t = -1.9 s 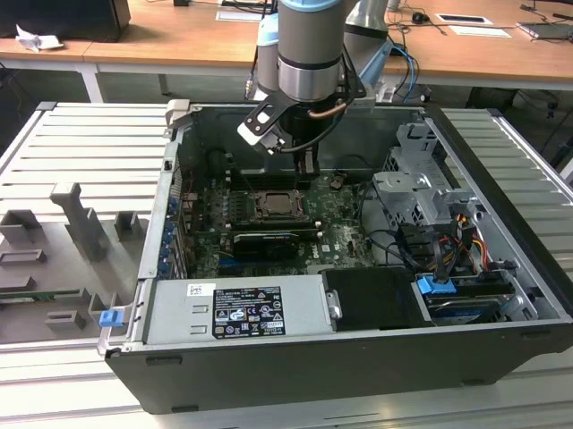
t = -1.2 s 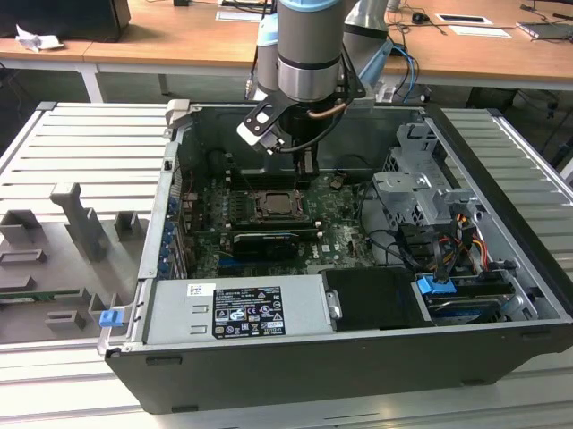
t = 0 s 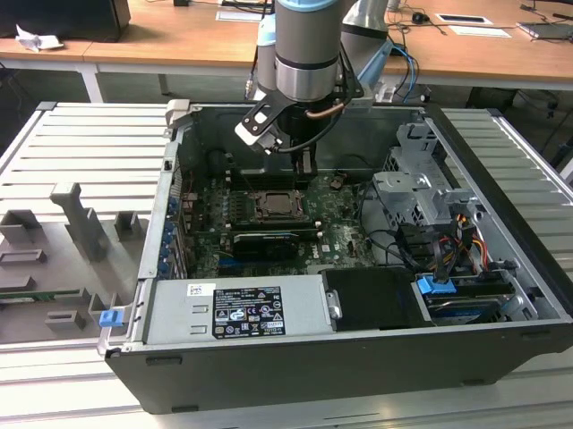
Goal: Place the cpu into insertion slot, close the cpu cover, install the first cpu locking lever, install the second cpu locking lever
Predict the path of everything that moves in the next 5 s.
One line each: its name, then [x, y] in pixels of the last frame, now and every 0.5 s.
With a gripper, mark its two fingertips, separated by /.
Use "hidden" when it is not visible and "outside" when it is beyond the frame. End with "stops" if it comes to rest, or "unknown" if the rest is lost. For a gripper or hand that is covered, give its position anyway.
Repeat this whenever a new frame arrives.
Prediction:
gripper: [300, 191]/[300, 191] [300, 191]/[300, 191] [299, 191]/[299, 191] [299, 192]/[299, 192] [296, 196]/[296, 196] [286, 198]/[286, 197] [281, 198]/[281, 198] stops

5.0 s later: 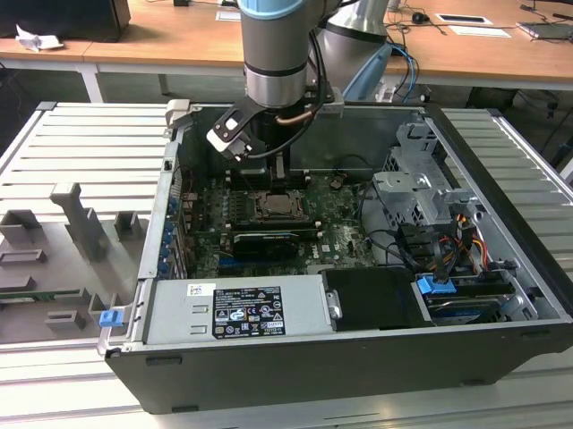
gripper: [278, 196]/[278, 195] [278, 194]/[278, 193] [278, 192]/[278, 192] [278, 191]/[278, 191] [278, 189]/[278, 188] [279, 186]/[279, 185] [279, 183]/[279, 182] stops

